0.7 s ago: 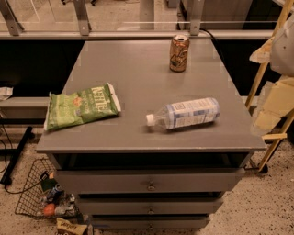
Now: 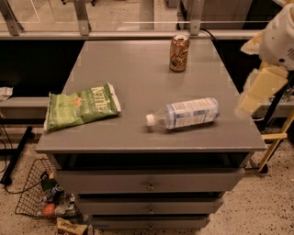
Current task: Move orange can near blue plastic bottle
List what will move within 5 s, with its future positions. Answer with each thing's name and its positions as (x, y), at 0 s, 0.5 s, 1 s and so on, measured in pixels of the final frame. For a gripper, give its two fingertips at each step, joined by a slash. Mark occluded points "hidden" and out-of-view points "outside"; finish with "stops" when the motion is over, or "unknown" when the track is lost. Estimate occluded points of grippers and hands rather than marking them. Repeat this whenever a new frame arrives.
orange can: (179, 53) (179, 53) (179, 53) (179, 53) (179, 53) (179, 53) (179, 53) (180, 53) (181, 50) (183, 46) (187, 50)
robot gripper: (238, 113)/(242, 49) (210, 92)/(227, 46) (199, 82)/(222, 43) (194, 77)/(220, 39) (185, 67)/(218, 34) (177, 61)/(208, 33) (170, 54)/(198, 31) (167, 48)/(189, 31) (172, 42)/(183, 34) (174, 37)/(185, 28) (176, 42)/(188, 32)

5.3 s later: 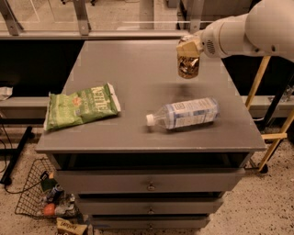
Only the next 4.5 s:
orange can: (189, 57) (189, 68) (192, 77) (192, 83) (191, 84) stops
robot gripper: (177, 49)/(190, 38) (176, 59)/(190, 48) (178, 68)/(192, 57) (179, 75)/(194, 64) (178, 77)/(193, 65) (178, 76)/(193, 64) (173, 79)/(200, 60) (168, 83)/(210, 53) (165, 84)/(217, 46) (177, 62)/(233, 22)

